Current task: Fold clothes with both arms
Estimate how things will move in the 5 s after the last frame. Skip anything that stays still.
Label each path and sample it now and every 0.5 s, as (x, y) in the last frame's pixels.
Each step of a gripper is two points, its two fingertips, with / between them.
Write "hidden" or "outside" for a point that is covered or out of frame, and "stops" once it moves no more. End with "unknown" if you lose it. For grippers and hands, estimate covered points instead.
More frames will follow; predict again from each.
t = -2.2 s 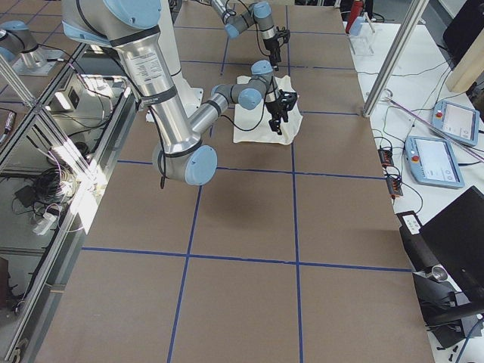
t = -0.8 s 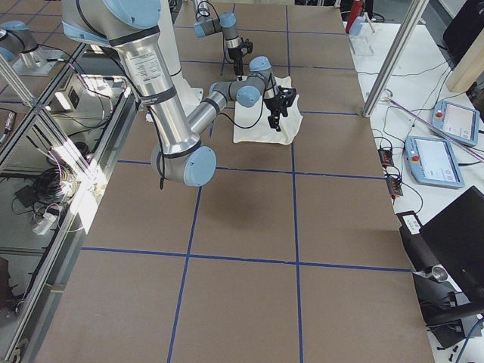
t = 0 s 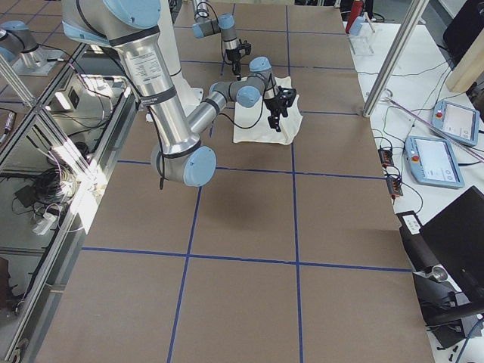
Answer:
cream white shirt: (266, 110) (269, 105) (277, 99) (294, 95) (300, 93) (300, 93) (300, 93) (300, 93) (300, 93) (295, 97) (288, 103)
robot's left gripper: (240, 80)/(240, 81) (246, 77)/(246, 77) (280, 65)/(280, 65) (315, 69)/(315, 70) (326, 61)/(326, 64) (320, 54)/(316, 62) (318, 55)/(313, 64) (315, 58)/(311, 66) stops
robot's right gripper: (285, 118)/(279, 131) (285, 118)/(279, 131) (285, 118)/(279, 131) (286, 116)/(280, 129) (285, 111)/(280, 124) (292, 104)/(286, 116) (287, 106)/(283, 114) (282, 109)/(278, 116) (281, 111)/(278, 117) (279, 114)/(279, 114) (267, 116)/(267, 116)

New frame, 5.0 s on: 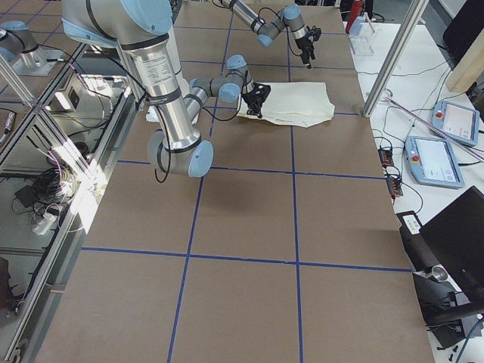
cream white shirt: (287, 104) (278, 111) (275, 114) stops
robot's left gripper: (313, 60)/(310, 68) (312, 61)/(308, 70) (312, 62)/(308, 70) (311, 62)/(308, 70) (311, 63)/(307, 71) (310, 63)/(306, 72) (309, 63)/(306, 72) (308, 64)/(305, 72) (307, 66)/(303, 74) (304, 68)/(301, 75) (270, 75)/(269, 78)
robot's right gripper: (266, 116)/(266, 116) (246, 127)/(246, 127) (243, 120)/(241, 128) (233, 114)/(235, 126) (231, 115)/(234, 123) (231, 120)/(233, 124) (233, 120)/(233, 120) (233, 128)/(233, 128) (229, 129)/(228, 131) (233, 108)/(231, 122) (237, 113)/(233, 130)

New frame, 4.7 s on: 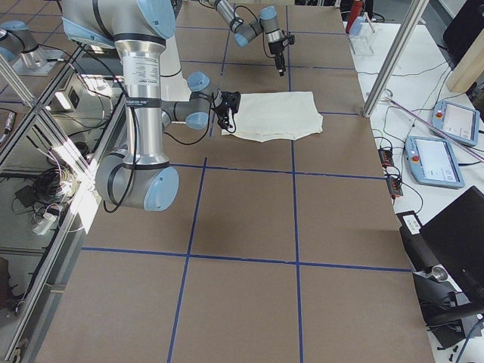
robot's left gripper: (293, 70)/(290, 76) (250, 80)/(250, 83) (228, 90)/(231, 92) (223, 94)/(226, 95) (223, 94)/(226, 96) stops
robot's right gripper: (234, 107)/(232, 124) (240, 115)/(235, 133) (241, 117)/(236, 134) (242, 118)/(236, 135) stops

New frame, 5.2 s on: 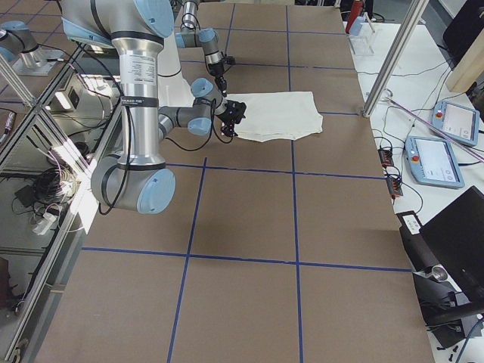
cream white shirt: (272, 116) (272, 116) (272, 116) (271, 116) (271, 116) (266, 114) (256, 110) (246, 106) (243, 104) (247, 106) (252, 108)
robot's left gripper: (225, 97)/(225, 97) (225, 97)/(225, 97) (224, 97)/(225, 97) (224, 98)/(224, 98) (224, 98)/(224, 98) (224, 97)/(224, 98) (222, 88)/(222, 88) (212, 60)/(212, 60) (219, 56)/(219, 56) (240, 62)/(240, 62) (253, 70)/(253, 70)
robot's right gripper: (244, 120)/(237, 136) (243, 116)/(235, 130) (239, 124)/(232, 136) (239, 127)/(232, 139) (238, 129)/(234, 136) (237, 132)/(237, 132) (235, 121)/(235, 121) (216, 101)/(216, 101) (226, 98)/(226, 98) (245, 104)/(245, 105) (258, 115)/(258, 115)

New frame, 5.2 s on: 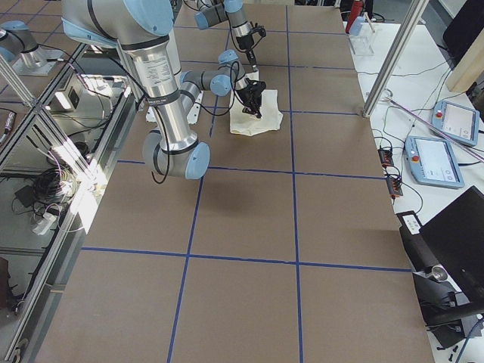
robot's left gripper: (257, 73)/(257, 73) (263, 82)/(263, 82) (264, 81)/(265, 84) (263, 74)/(263, 81) (262, 73)/(262, 79) (262, 73)/(261, 79) (261, 73)/(261, 79) (261, 74)/(260, 79) (259, 79)/(253, 82) (257, 85)/(248, 87) (246, 92)/(236, 93)
robot's right gripper: (261, 118)/(260, 118) (265, 124)/(264, 125) (269, 118)/(265, 125) (266, 101)/(260, 114) (253, 108)/(251, 120) (253, 116)/(253, 127) (280, 127)/(280, 136) (305, 122)/(305, 134) (304, 110)/(304, 124) stops

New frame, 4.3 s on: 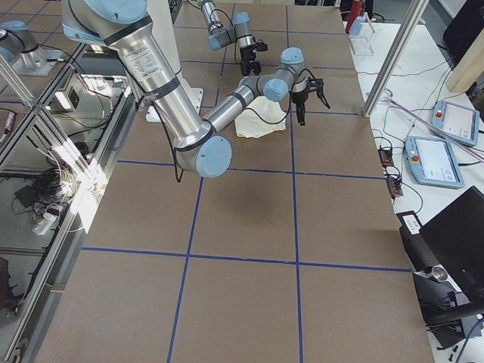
robot's left gripper: (258, 83)/(249, 85) (251, 90)/(241, 91) (240, 94)/(229, 94) (234, 95)/(222, 93) (231, 91)/(220, 87) (239, 83)/(232, 77) (244, 85)/(242, 78) (242, 95)/(242, 89) (243, 98)/(242, 94) (242, 93)/(242, 88) (252, 91)/(252, 87)

